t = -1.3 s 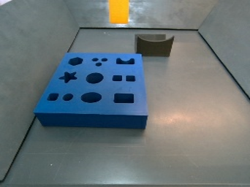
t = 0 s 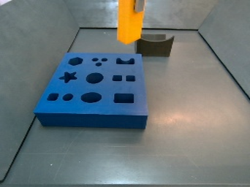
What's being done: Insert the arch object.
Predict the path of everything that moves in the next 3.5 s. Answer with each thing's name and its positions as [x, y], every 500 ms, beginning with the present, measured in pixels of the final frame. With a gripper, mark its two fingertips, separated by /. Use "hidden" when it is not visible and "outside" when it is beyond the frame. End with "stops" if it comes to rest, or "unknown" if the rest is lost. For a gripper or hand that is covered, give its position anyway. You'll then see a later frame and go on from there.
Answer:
orange arch peg: [130, 19] [132, 18] [132, 20] [130, 30] [129, 40] [126, 44] [124, 49] [123, 54]
robot gripper: [139, 11]/[125, 7] [137, 14]/[129, 7] [135, 19]/[133, 11] [132, 30]/[131, 22] [129, 41]/[129, 32] [126, 46]/[127, 37] [124, 51]/[125, 41] [123, 57]/[123, 47]

